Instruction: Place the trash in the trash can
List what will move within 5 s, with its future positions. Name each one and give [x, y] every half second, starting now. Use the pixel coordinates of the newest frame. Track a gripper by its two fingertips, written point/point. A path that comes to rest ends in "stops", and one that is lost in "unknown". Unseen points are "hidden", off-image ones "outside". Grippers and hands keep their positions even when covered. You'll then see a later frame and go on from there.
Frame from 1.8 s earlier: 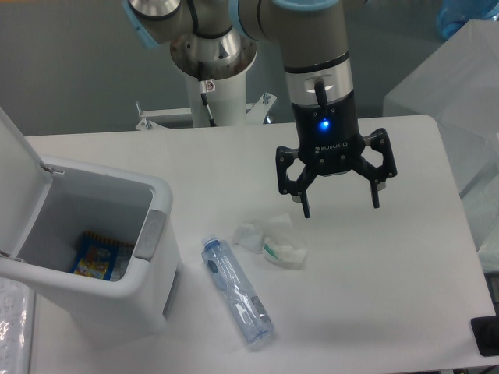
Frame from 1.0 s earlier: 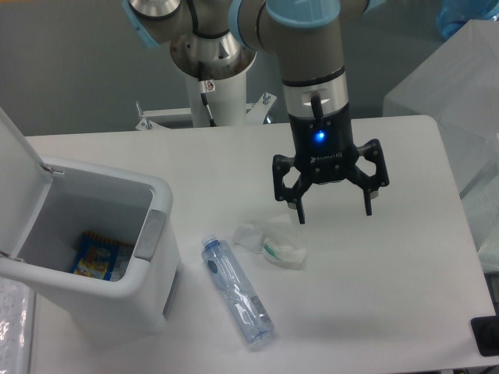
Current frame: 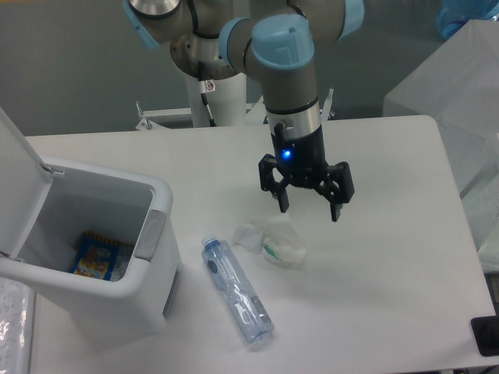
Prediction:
crumpled white plastic wrapper: [273, 242] [273, 242] [273, 242] [273, 243] [275, 245] [277, 247] [281, 254] [286, 265] [291, 276] [299, 283] [242, 264]
gripper: [333, 220]/[285, 212] [326, 215]/[293, 194] [321, 212]/[301, 182] [298, 224]/[281, 192] [292, 237]/[273, 207] [292, 239]/[277, 218] [285, 230]/[284, 229] [287, 225]/[287, 225] [290, 242]/[290, 242] [299, 254]/[299, 254] [262, 234]/[262, 234]

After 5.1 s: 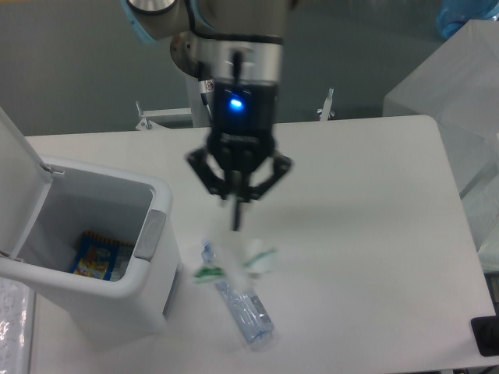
crumpled white plastic wrapper: [235, 261] [160, 241] [85, 222] [84, 235] [104, 258] stops
gripper: [250, 228]/[250, 228] [106, 209]/[106, 209] [65, 179]/[62, 178] [95, 189]/[43, 166] [199, 212]/[134, 198] [299, 258]/[229, 248] [337, 234]/[265, 228] [342, 222]/[271, 218] [340, 223]/[270, 219] [346, 225]/[276, 223] [351, 254]/[284, 249]

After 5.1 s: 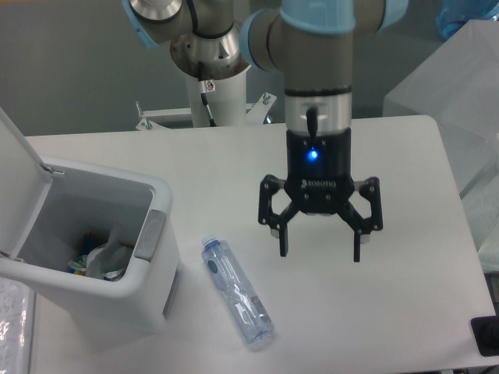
gripper: [352, 258]/[286, 253] [355, 267]/[291, 267] [347, 264]/[291, 275] [345, 272]/[290, 284] [317, 286]/[266, 296] [291, 301]/[244, 310] [283, 310]/[238, 319] [281, 315]/[237, 324] [277, 320]/[234, 329] [276, 322]/[233, 331] [273, 325]/[236, 333]

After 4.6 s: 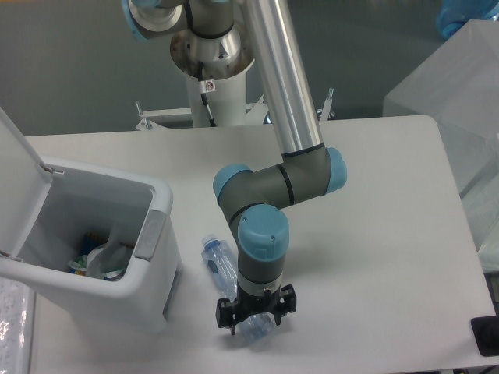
clear plastic bottle: [238, 293] [240, 292] [242, 291] [245, 291] [250, 293] [254, 295] [296, 301] [299, 283] [201, 245] [113, 239] [62, 263]
gripper: [276, 322]/[233, 331] [273, 325]/[236, 333] [269, 326]/[238, 332] [268, 327]/[239, 333] [268, 329]/[243, 334] [273, 332]/[247, 336] [330, 339]/[295, 348] [339, 313]/[297, 324] [253, 278]/[202, 283] [115, 264]/[59, 260] [73, 286]/[19, 279]

